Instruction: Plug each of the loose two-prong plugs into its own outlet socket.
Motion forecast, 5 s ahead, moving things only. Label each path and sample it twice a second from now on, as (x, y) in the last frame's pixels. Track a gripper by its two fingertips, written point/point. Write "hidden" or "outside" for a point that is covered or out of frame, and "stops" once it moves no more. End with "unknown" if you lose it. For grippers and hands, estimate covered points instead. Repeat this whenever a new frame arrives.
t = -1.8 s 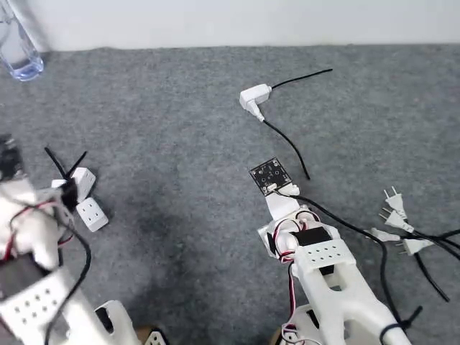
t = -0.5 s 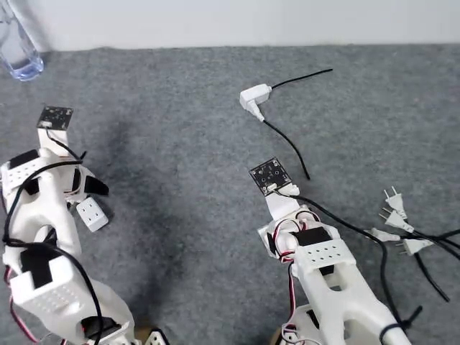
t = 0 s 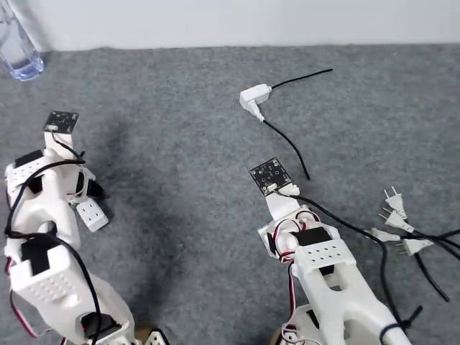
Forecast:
left gripper: (75, 185)/(103, 196) (57, 168)/(75, 173) (90, 174)/(104, 184) (131, 183)/(139, 199) (184, 197)/(181, 218) (216, 207)/(214, 227) (227, 207)/(226, 227) (226, 204)/(226, 225) (228, 204)/(230, 229) (225, 200)/(229, 229) (218, 190)/(224, 215)
right gripper: (280, 227)/(291, 221) (280, 227)/(291, 221) (280, 227)/(291, 221) (290, 224)/(302, 219) (316, 216)/(329, 214) (318, 216)/(331, 214) (318, 215)/(331, 213) (316, 215)/(329, 213) stops

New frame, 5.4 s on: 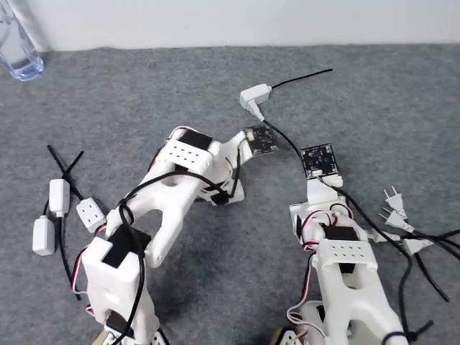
left gripper: (213, 183)/(220, 203) (215, 186)/(222, 206) (218, 189)/(225, 209) (223, 195)/(228, 217) (229, 203)/(231, 229) (224, 205)/(227, 232) (175, 186)/(191, 200) (126, 166)/(155, 169) (108, 176)/(140, 174) (113, 192)/(141, 190) (116, 193)/(143, 191)
right gripper: (312, 215)/(325, 213) (316, 215)/(329, 213) (320, 216)/(333, 213) (322, 215)/(335, 213) (324, 215)/(337, 213) (326, 215)/(339, 213) (326, 215)/(339, 213) (326, 215)/(339, 213) (326, 215)/(339, 213) (322, 215)/(335, 213) (355, 206)/(371, 198)

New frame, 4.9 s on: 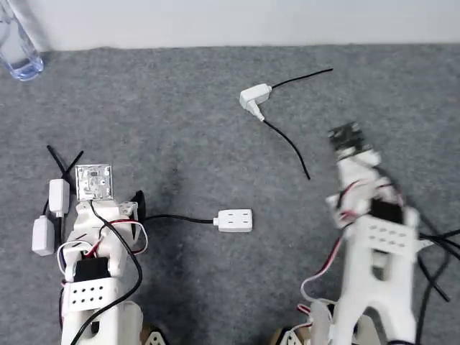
white two-prong plug with black cord: hidden (382, 235) (382, 235) (382, 235) (382, 235) (382, 234) (378, 232) (364, 221) (359, 229) (356, 234) (356, 234)
white two-prong plug with black cord: (415, 246) hidden hidden hidden hidden hidden hidden hidden hidden (397, 262) (397, 262)
left gripper: (115, 193)/(142, 190) (121, 193)/(147, 193) (124, 193)/(149, 193) (124, 193)/(149, 193) (124, 193)/(149, 193) (125, 193)/(150, 193) (126, 193)/(152, 193) stops
right gripper: (349, 203)/(365, 198) (380, 215)/(396, 200) (389, 219)/(406, 201) (388, 214)/(406, 198) (388, 211)/(405, 197) (389, 209)/(400, 200) (383, 205)/(394, 196) (374, 188)/(385, 180) (361, 185)/(370, 174) (337, 192)/(341, 180) (305, 209)/(305, 195)

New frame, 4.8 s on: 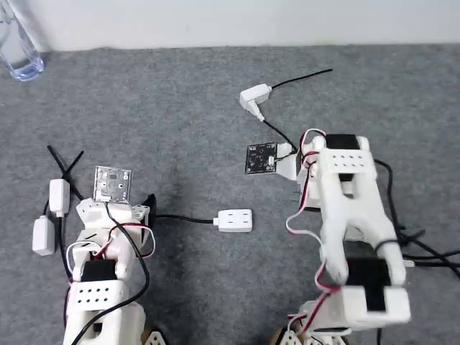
white two-prong plug with black cord: (308, 199) hidden hidden (293, 206) (293, 206) hidden hidden hidden hidden hidden hidden
left gripper: (128, 193)/(154, 193) (128, 193)/(154, 193) (128, 193)/(154, 193) (128, 193)/(154, 193) (128, 193)/(154, 193) (128, 193)/(154, 193) (128, 193)/(154, 193) (138, 191)/(165, 190) (174, 189)/(202, 186) (203, 190)/(231, 188) (204, 189)/(233, 189)
right gripper: (311, 206)/(312, 193) (297, 213)/(295, 200) (293, 212)/(292, 198) (298, 213)/(297, 200) (297, 213)/(296, 200) (294, 213)/(294, 200) (292, 213)/(292, 199) (286, 212)/(286, 198) (273, 212)/(275, 198) (261, 215)/(263, 201) (253, 218)/(254, 205)

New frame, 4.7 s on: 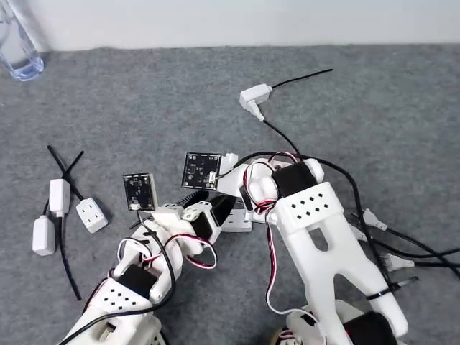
white two-prong plug with black cord: hidden hidden hidden hidden hidden hidden hidden hidden (283, 221) (285, 230) (287, 239)
left gripper: (208, 190)/(236, 190) (200, 189)/(231, 188) (194, 187)/(225, 186) (189, 185)/(220, 184) (193, 188)/(223, 186) (198, 191)/(227, 187) stops
right gripper: (257, 216)/(259, 203) (250, 219)/(252, 206) (246, 221)/(247, 207) (247, 222)/(249, 208) (253, 226)/(255, 212) (262, 223)/(265, 209) (302, 212)/(306, 198) (327, 221)/(330, 207) (287, 228)/(288, 214) (290, 237)/(290, 223) (293, 245)/(291, 232)

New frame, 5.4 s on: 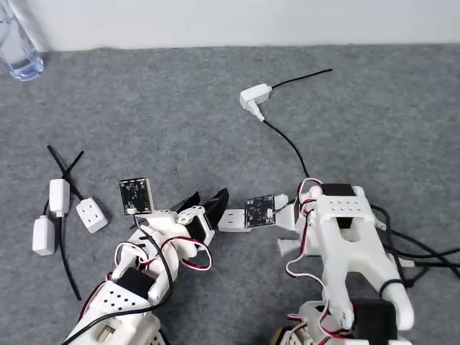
white two-prong plug with black cord: (289, 247) (284, 240) (281, 237) (280, 240) (280, 253) (280, 254) (281, 256) hidden hidden hidden hidden
right gripper: (295, 252)/(292, 239) (290, 246)/(288, 233) (287, 244)/(286, 231) (287, 247)/(286, 233) (287, 252)/(285, 239) (285, 260)/(283, 247) (286, 263)/(283, 250) (285, 265)/(283, 251) (283, 265)/(282, 251) (284, 268)/(282, 254) (285, 273)/(283, 259)

